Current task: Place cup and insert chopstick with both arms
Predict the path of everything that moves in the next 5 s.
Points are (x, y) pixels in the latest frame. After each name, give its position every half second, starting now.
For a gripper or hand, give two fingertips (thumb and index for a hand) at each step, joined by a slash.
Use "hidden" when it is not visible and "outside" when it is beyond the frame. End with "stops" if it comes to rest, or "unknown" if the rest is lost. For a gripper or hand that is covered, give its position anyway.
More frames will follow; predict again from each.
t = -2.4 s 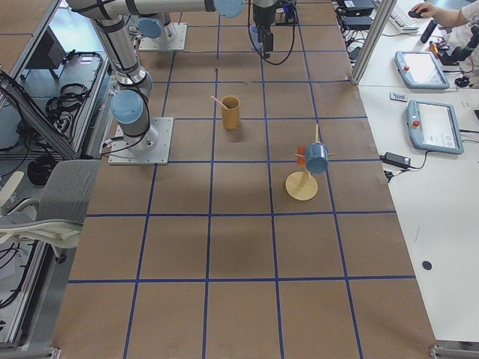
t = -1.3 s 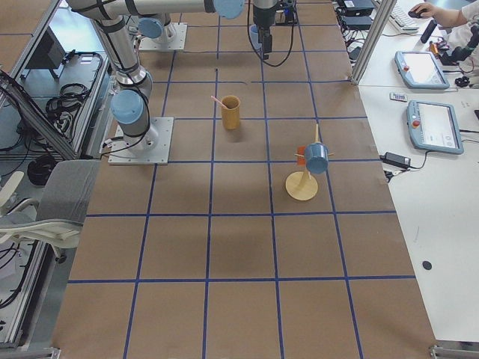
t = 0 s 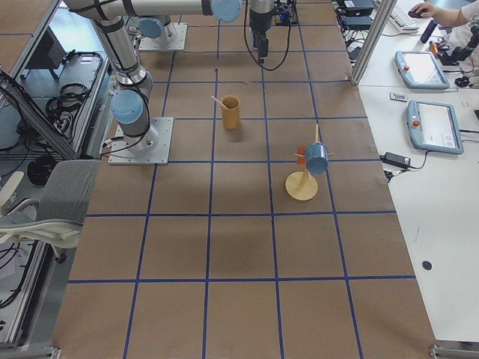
light blue cup: (257, 37) (257, 37) hidden hidden hidden hidden (260, 39) (265, 46) (271, 56) (277, 70) (279, 76)
left gripper: (261, 64)/(260, 57) (261, 66)/(260, 58) (259, 68)/(258, 60) (257, 70)/(256, 62) (255, 72)/(254, 64) (242, 86)/(238, 79) (231, 98)/(225, 91) (226, 103)/(219, 97) (223, 105)/(217, 100) (220, 105)/(217, 101) (221, 100)/(220, 97)
right gripper: outside outside outside outside outside outside (261, 37)/(261, 33) (267, 44)/(266, 40) (272, 55)/(272, 51) (278, 68)/(277, 63) outside

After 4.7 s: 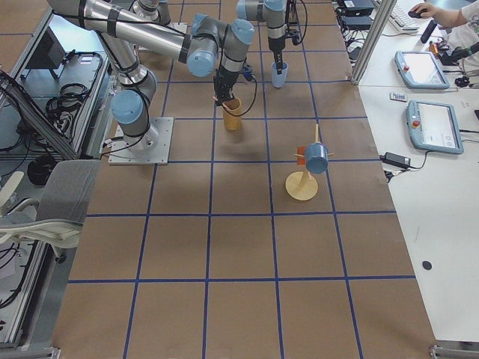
pink chopstick: (225, 106) (228, 99) (231, 92) (236, 84) (250, 72) (264, 60) (273, 52) (273, 50) (271, 53) (270, 56) (271, 64)
wooden cylindrical holder: (232, 113) (234, 110) (237, 107) stops
left gripper: (219, 105)/(218, 102) (222, 97)/(221, 94) (225, 90)/(224, 87) (230, 81)/(229, 78) (243, 69)/(243, 66) (257, 56)/(256, 53) (266, 48)/(266, 45) (265, 45)/(265, 42) (263, 47)/(263, 44) (263, 51)/(263, 48) (263, 53)/(263, 49)

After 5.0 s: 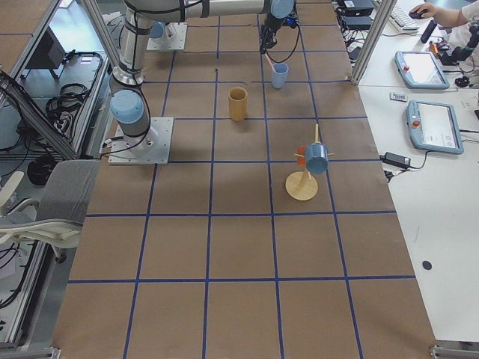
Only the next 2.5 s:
left gripper: (263, 53)/(263, 49) (274, 52)/(272, 46) (286, 51)/(281, 43) (279, 54)/(274, 46) (273, 55)/(269, 48) (272, 52)/(269, 46)
human hand: (420, 16)/(411, 11) (420, 16)/(411, 11) (420, 16)/(411, 11) (420, 11)/(408, 6) (417, 9)/(403, 5) (410, 16)/(396, 14)

